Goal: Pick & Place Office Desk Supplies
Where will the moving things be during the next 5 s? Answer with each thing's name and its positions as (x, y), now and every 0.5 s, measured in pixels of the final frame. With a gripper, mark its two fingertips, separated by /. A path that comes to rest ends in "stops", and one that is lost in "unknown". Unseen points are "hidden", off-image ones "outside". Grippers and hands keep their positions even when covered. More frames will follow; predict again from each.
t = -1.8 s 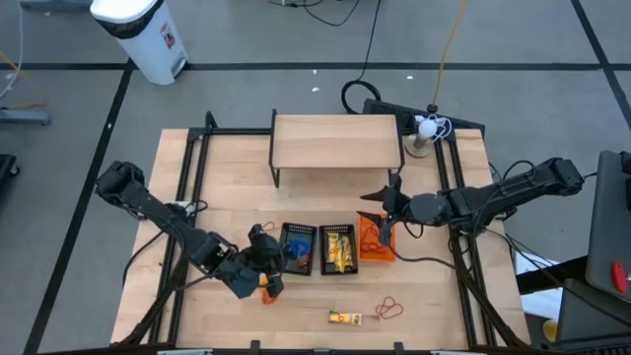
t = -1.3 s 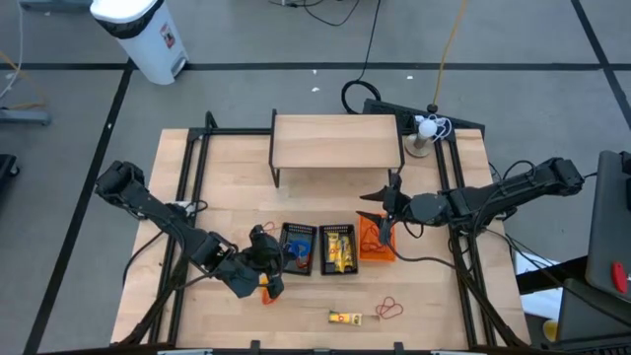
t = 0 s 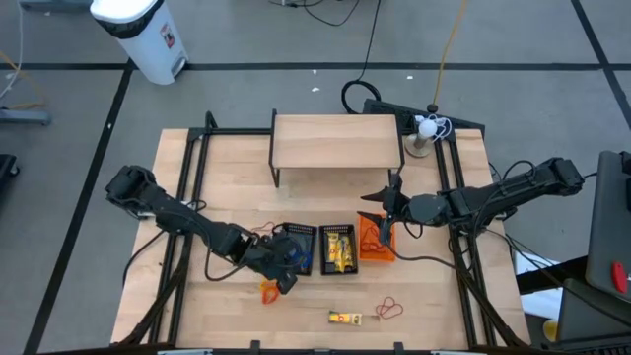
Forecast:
robot's left gripper: (295, 269)/(295, 269) (290, 260)/(290, 260) (295, 257)/(298, 261) (284, 262)/(289, 271) (252, 243)/(260, 251) (238, 238)/(247, 245) (246, 232)/(256, 237) (247, 225)/(255, 232) (256, 226)/(262, 234) (261, 228)/(262, 230) (260, 228)/(260, 228)

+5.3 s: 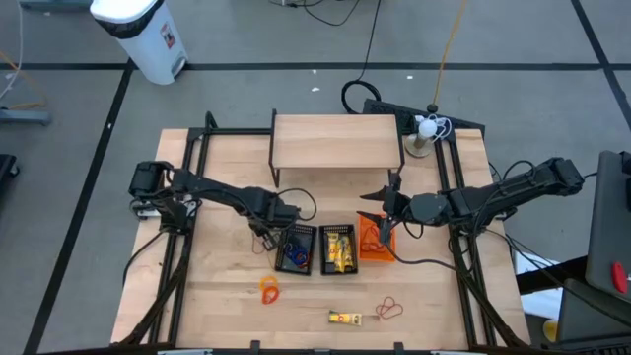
red rubber band: (261, 239) (260, 237) hidden (305, 200) (328, 210) (335, 211) (341, 212) (349, 214) (356, 216) (358, 214) (363, 217)
robot's left gripper: (260, 227)/(260, 227) (257, 225)/(257, 225) (272, 216)/(272, 216) (301, 203)/(301, 203) (328, 205)/(328, 205) (332, 204)/(332, 204) (341, 205)/(341, 205) (355, 206)/(355, 206) (357, 211)/(357, 211) (354, 211)/(354, 213) (350, 208)/(350, 213)

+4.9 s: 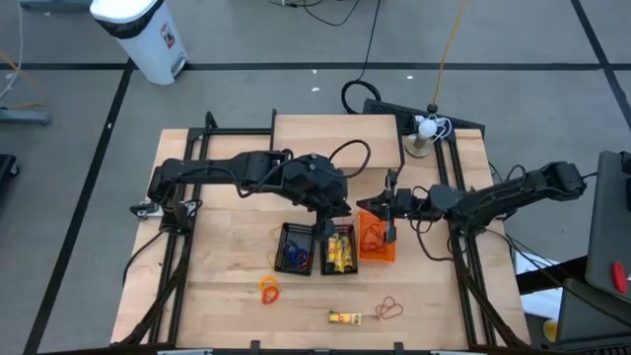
red rubber band: (361, 216) (373, 220) (375, 229) (374, 235) stops
robot's left gripper: (351, 209)/(351, 213) (329, 196)/(330, 203) (317, 191)/(319, 198) (317, 189)/(320, 196) (317, 189)/(320, 196) (321, 228)/(321, 235) (327, 276)/(327, 283) (332, 295)/(332, 301) (338, 303)/(337, 310) (310, 274)/(310, 281) (305, 280)/(305, 287)
robot's right gripper: (357, 203)/(357, 203) (368, 203)/(368, 203) (375, 213)/(375, 213) (376, 228)/(376, 228) (375, 234)/(377, 228) (367, 236)/(366, 225) (369, 239)/(365, 226) (374, 236)/(369, 223) (374, 252)/(369, 240) (374, 298)/(370, 285) (362, 324)/(358, 311)

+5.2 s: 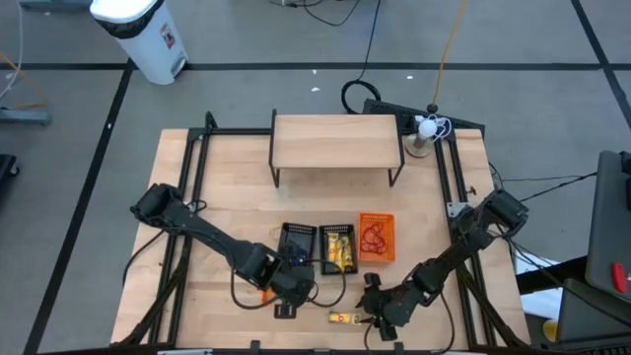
yellow glue tube: (345, 318) (345, 318) (344, 318) (341, 315) (343, 312) (346, 296) (347, 282) (348, 274) stops
robot's left gripper: (302, 281)/(302, 288) (301, 280)/(301, 287) (301, 280)/(301, 287) (301, 279)/(301, 287) (301, 279)/(301, 287) (302, 278)/(302, 285) (334, 278)/(334, 285) (336, 272)/(337, 285) (335, 260)/(337, 278) (340, 265)/(341, 282) (340, 273)/(340, 276)
robot's right gripper: (360, 322)/(357, 309) (362, 328)/(359, 315) (362, 328)/(359, 315) (355, 326)/(352, 313) (353, 319)/(352, 317) (360, 300)/(359, 298) (359, 280)/(359, 278) stops

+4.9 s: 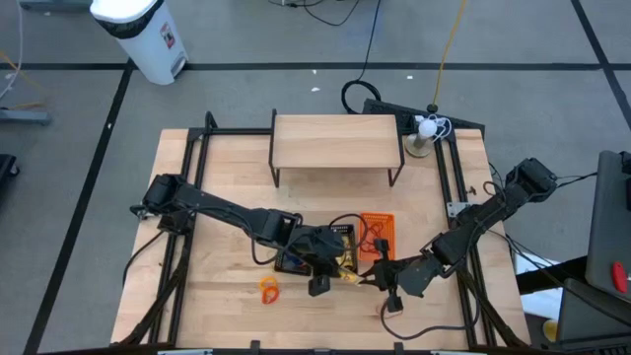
yellow glue tube: (347, 275) (346, 276) (341, 263) (335, 250) (333, 250) (332, 254) (329, 254) stops
robot's left gripper: (340, 271)/(340, 277) (340, 272)/(340, 273) (333, 260)/(333, 260) (326, 228)/(326, 229) (325, 236)/(326, 239) (324, 240)/(327, 253) (322, 255)/(323, 269) (284, 278)/(288, 292) (267, 274)/(273, 288) (260, 285)/(268, 296) (257, 293)/(265, 302)

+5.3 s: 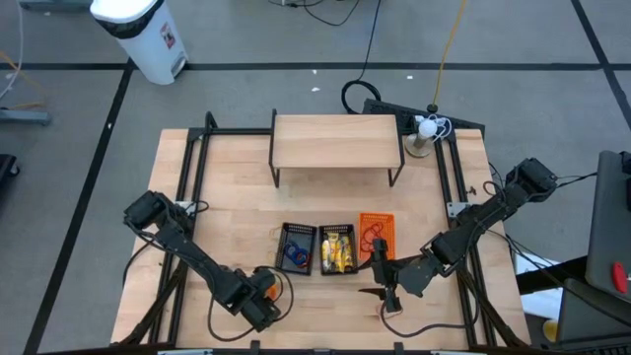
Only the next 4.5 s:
orange ring: (270, 293) (269, 293) (268, 294) (266, 294) (272, 274) (277, 254) (286, 254) (299, 266) (301, 258) (304, 250)
robot's left gripper: (257, 293)/(265, 302) (261, 295)/(262, 296) (259, 299)/(259, 299) (252, 291)/(252, 291) (259, 269)/(259, 270) (270, 241)/(271, 241) (288, 252)/(288, 253) (295, 265)/(295, 266) (300, 248)/(300, 248) (299, 246)/(299, 247)

